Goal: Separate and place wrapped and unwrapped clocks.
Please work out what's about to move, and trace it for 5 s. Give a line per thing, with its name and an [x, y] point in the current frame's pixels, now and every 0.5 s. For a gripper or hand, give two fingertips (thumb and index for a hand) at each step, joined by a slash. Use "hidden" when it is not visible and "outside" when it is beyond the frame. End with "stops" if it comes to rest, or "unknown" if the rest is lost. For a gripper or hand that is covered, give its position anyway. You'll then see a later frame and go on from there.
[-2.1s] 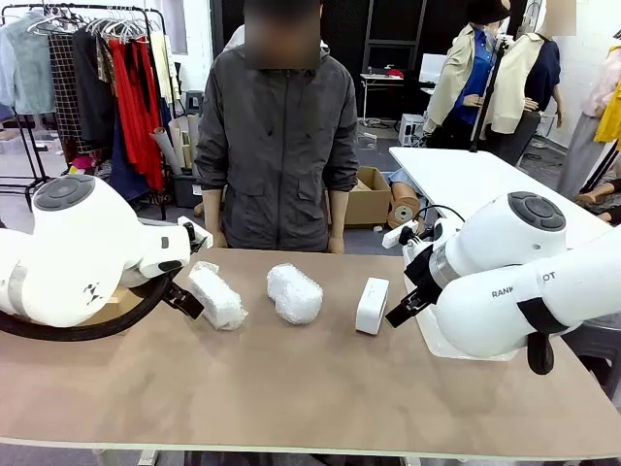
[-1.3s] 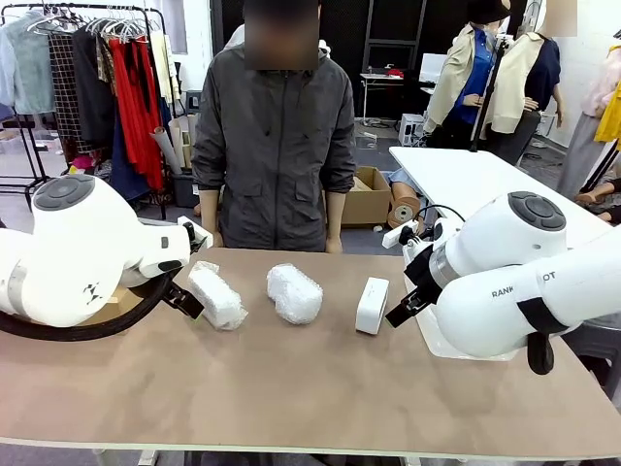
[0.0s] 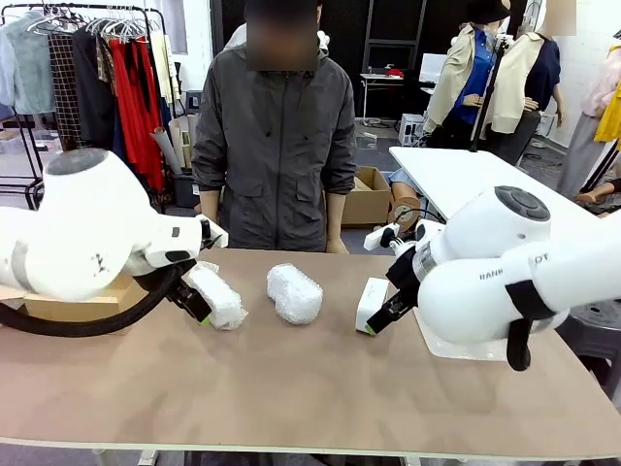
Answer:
hand on the left: [223, 255]/[216, 266] [222, 255]/[215, 266] [221, 255]/[215, 266] [222, 255]/[215, 266] [222, 255]/[215, 266] [222, 255]/[215, 266] [222, 255]/[215, 266] [222, 255]/[215, 266] [223, 239]/[215, 246] [224, 212]/[213, 214] [232, 221]/[211, 234]
robot's left gripper: [204, 321]/[176, 297] [182, 282]/[170, 258] [164, 254]/[166, 220] [166, 253]/[169, 219] [165, 250]/[173, 217] [152, 233]/[165, 205] stops
robot's right gripper: [398, 308]/[369, 329] [384, 277]/[363, 294] [385, 245]/[378, 261] [388, 242]/[381, 260] [385, 230]/[384, 250] [388, 208]/[398, 229] [398, 201]/[408, 223] stops

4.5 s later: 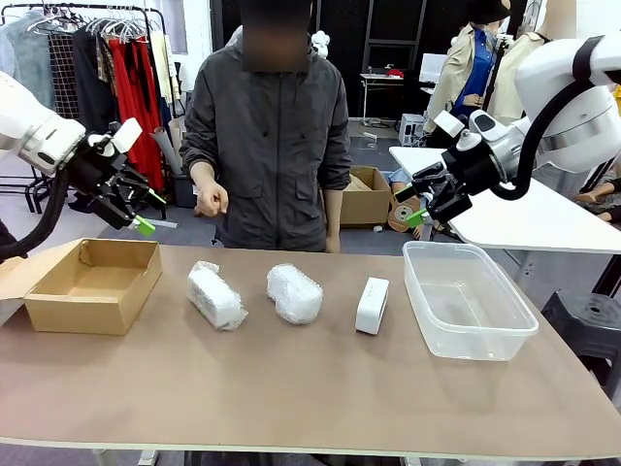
hand on the left: [224, 212]/[213, 214] [232, 221]/[211, 234] [234, 218]/[212, 234] [238, 216]/[216, 234] [238, 215]/[216, 233] [239, 215]/[216, 233] [241, 215]/[218, 234] [243, 215]/[220, 234] outside outside [241, 213]/[220, 233]
robot's left gripper: [150, 232]/[162, 206] [150, 232]/[162, 206] [150, 232]/[162, 206] [150, 232]/[162, 206] [142, 227]/[164, 196] [175, 227]/[202, 194] [188, 234]/[215, 202] [188, 232]/[215, 200] [192, 242]/[221, 212] [213, 258]/[248, 235] [208, 276]/[241, 257]

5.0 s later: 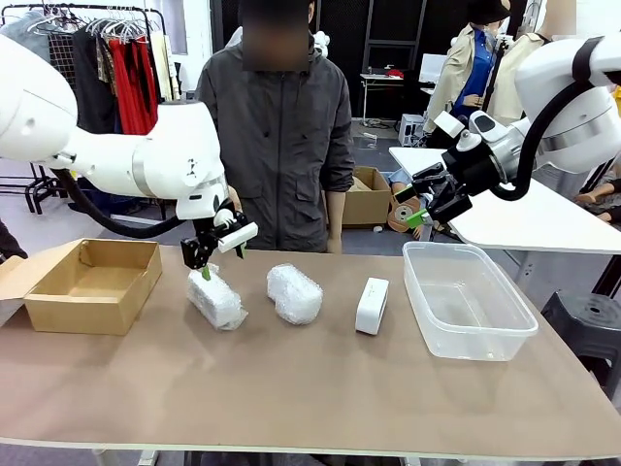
bubble-wrapped rectangular clock: [216, 296] [216, 296] [216, 296] [216, 296] [207, 282] [198, 268] [186, 232] [179, 180] [182, 164] stops
hand on the left: [241, 213]/[220, 233] [244, 214]/[222, 233] [247, 215]/[228, 233] [243, 217]/[222, 234] [233, 224]/[217, 238] [224, 231]/[212, 243] [220, 243]/[211, 253] [227, 253]/[220, 263] [235, 252]/[229, 262] [239, 252]/[234, 263] [244, 252]/[239, 263]
hand on the right: [327, 257]/[333, 268] [329, 258]/[334, 269] [330, 258]/[335, 269] [328, 258]/[334, 269] [328, 259]/[334, 269] [329, 259]/[334, 270] [331, 259]/[336, 270] [336, 259]/[341, 270] [342, 259]/[347, 270] [346, 260]/[351, 270] [350, 260]/[354, 271]
robot's left gripper: [208, 276]/[241, 257] [205, 287]/[238, 269] [196, 295]/[230, 278] [198, 299]/[232, 284] [203, 303]/[224, 293] [193, 292]/[211, 283] [175, 241]/[194, 232] [166, 178]/[184, 169] [173, 169]/[190, 160] stops

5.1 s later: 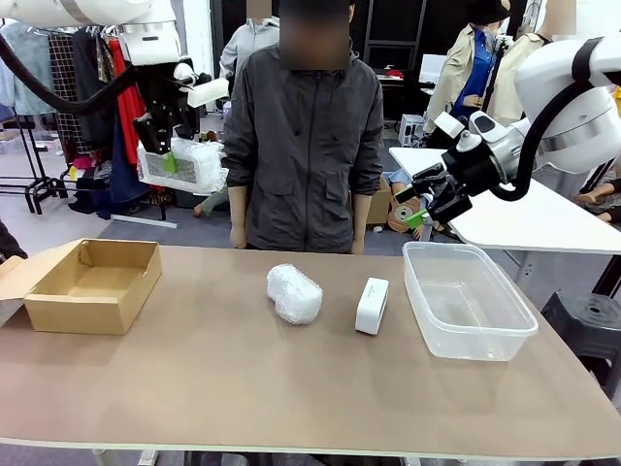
bubble-wrapped rectangular clock: [182, 166] [173, 170] [128, 189] [97, 206] [94, 206] [93, 216] [94, 239] [89, 259] [84, 269] [82, 275] [79, 279]
robot's left gripper: [172, 170]/[190, 160] [171, 171]/[188, 162] [121, 194]/[127, 190] [106, 208]/[95, 205] [105, 206]/[89, 201] [104, 211]/[87, 207] [109, 237]/[87, 235] [102, 255]/[81, 251] [96, 266]/[76, 260] [93, 274]/[73, 269] [91, 283]/[71, 277]

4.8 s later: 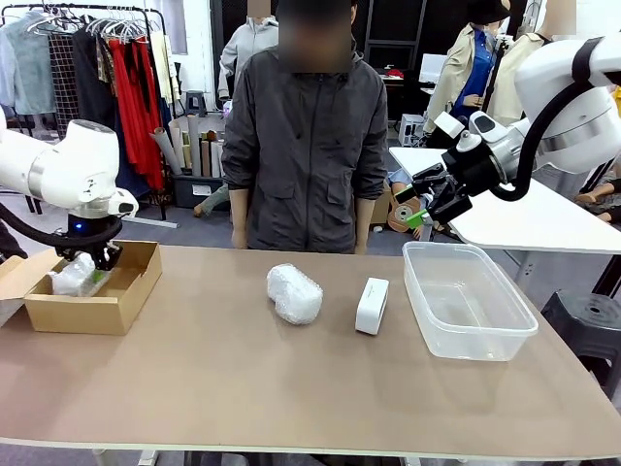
robot's left gripper: [93, 280]/[72, 274] [94, 282]/[66, 273] [94, 262]/[54, 251] [103, 248]/[64, 243] [104, 248]/[65, 243] [104, 249]/[65, 244] [132, 235]/[102, 231] [142, 198]/[134, 189] [138, 146]/[135, 127] [139, 175]/[147, 149] [143, 201]/[153, 177]

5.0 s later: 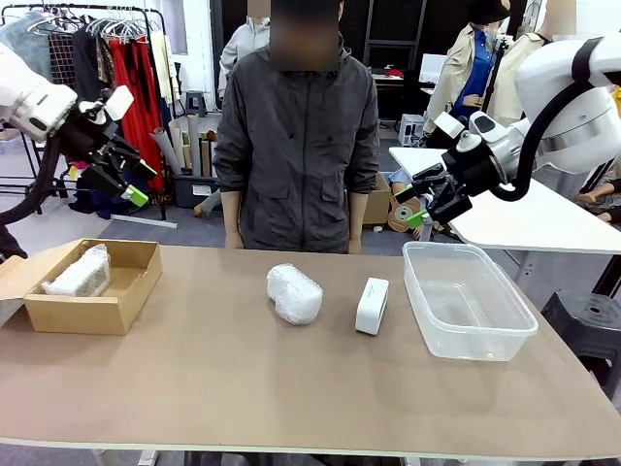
hand on the left: [243, 254]/[236, 265] [239, 248]/[231, 257] [250, 228]/[243, 230] [280, 208]/[274, 222] [288, 219]/[278, 240] [288, 216]/[278, 237] [291, 211]/[278, 231] [296, 211]/[282, 229] stops
hand on the right: [348, 259]/[353, 270] [342, 257]/[347, 268] [335, 256]/[340, 267] [332, 254]/[336, 265] [332, 252]/[336, 263] [334, 252]/[338, 263] [342, 253]/[346, 264] [350, 256]/[354, 267] [354, 258]/[358, 268] stops
robot's left gripper: [143, 201]/[153, 177] [145, 203]/[154, 179] [145, 203]/[154, 179] [145, 208]/[158, 186] [146, 209]/[161, 187] [146, 209]/[161, 187] [172, 210]/[181, 192] [233, 230]/[232, 208] [235, 242]/[260, 223] [247, 242]/[281, 230] [247, 241]/[281, 229]

